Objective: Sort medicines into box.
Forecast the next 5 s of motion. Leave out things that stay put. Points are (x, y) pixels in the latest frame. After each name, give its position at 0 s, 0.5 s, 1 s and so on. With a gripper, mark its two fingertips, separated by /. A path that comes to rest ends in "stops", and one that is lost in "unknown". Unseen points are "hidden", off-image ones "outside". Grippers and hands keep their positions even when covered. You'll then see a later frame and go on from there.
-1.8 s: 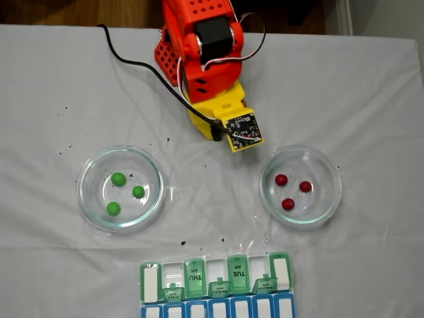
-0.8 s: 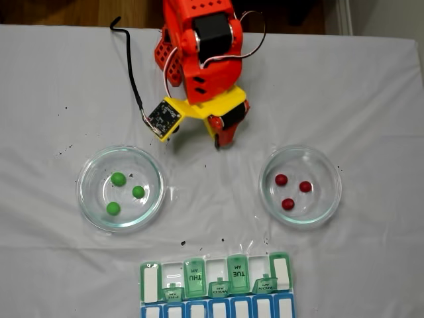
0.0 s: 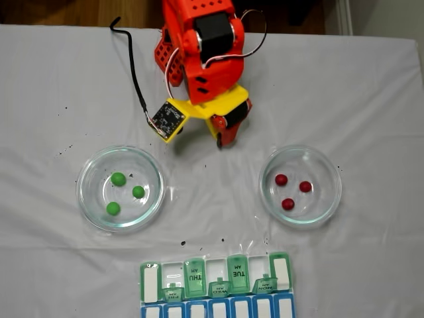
gripper: (210, 133)/(210, 133) (226, 154)/(226, 154) (277, 158)/(277, 158) (307, 158)/(307, 158) (309, 162)/(316, 164) (288, 173)/(304, 186) (290, 173)/(307, 190) (305, 177)/(323, 195) (295, 178)/(313, 195) (291, 178)/(307, 194) (286, 172)/(300, 187)

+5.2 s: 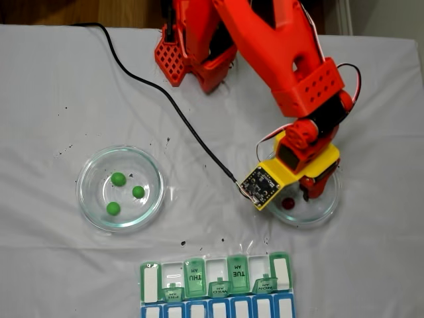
red round pill: (305, 185) hidden hidden hidden hidden hidden hidden hidden hidden (303, 172) (305, 175)
gripper: (282, 168)/(295, 182) (283, 165)/(298, 180) (282, 162)/(297, 181) (285, 157)/(300, 176) (286, 155)/(300, 175) (291, 156)/(303, 178) (294, 153)/(305, 173) (293, 154)/(302, 172) (293, 153)/(293, 154) (293, 153)/(302, 172) (295, 154)/(303, 172)

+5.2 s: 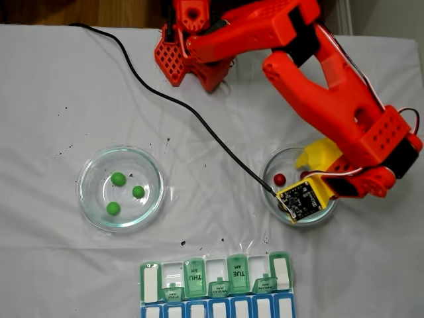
gripper: (294, 154)/(302, 170) (295, 153)/(300, 165) (294, 152)/(298, 160) (295, 152)/(297, 159) (291, 158)/(294, 164) (293, 175)/(297, 182) (277, 225)/(281, 233) (260, 241)/(263, 249) (258, 247)/(260, 255) (261, 264)/(263, 273) (261, 270)/(266, 288)

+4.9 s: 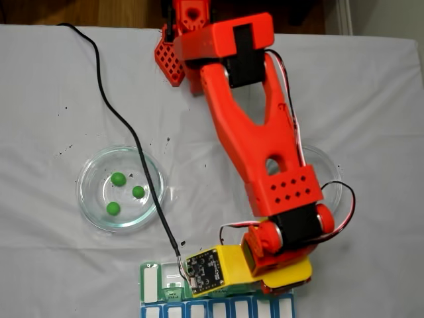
gripper: (262, 272)/(266, 288) (258, 256)/(260, 264) (279, 219)/(279, 219) (299, 167)/(308, 172) (277, 178)/(288, 185) (274, 173)/(285, 180) (274, 172)/(284, 178) (275, 176)/(286, 183) (274, 176)/(288, 185) (273, 179)/(289, 187) (272, 180)/(288, 188)

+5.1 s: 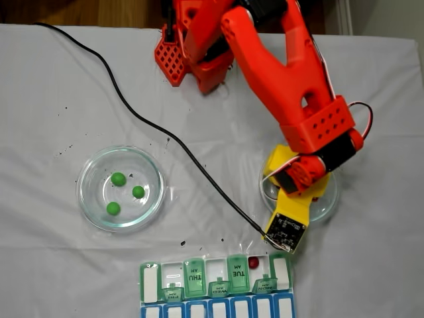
gripper: (271, 180)/(287, 188) (271, 182)/(287, 189) (270, 175)/(276, 178) (278, 190)/(284, 197) (233, 228)/(237, 235) (213, 258)/(217, 266) (216, 248)/(220, 255) (214, 271)/(218, 278) (213, 277)/(227, 298) (229, 250)/(230, 252) (291, 200)/(294, 201)

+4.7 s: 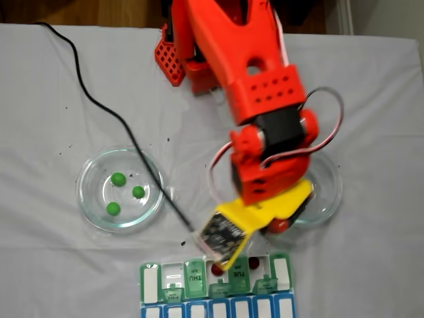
gripper: (263, 234)/(263, 235) (292, 194)/(298, 197) (285, 195)/(297, 198) (282, 203)/(299, 207) (275, 208)/(293, 209) (269, 199)/(290, 205) (260, 201)/(281, 206) (258, 200)/(279, 206) (257, 212)/(275, 216) (255, 208)/(264, 210) (259, 191)/(266, 194)

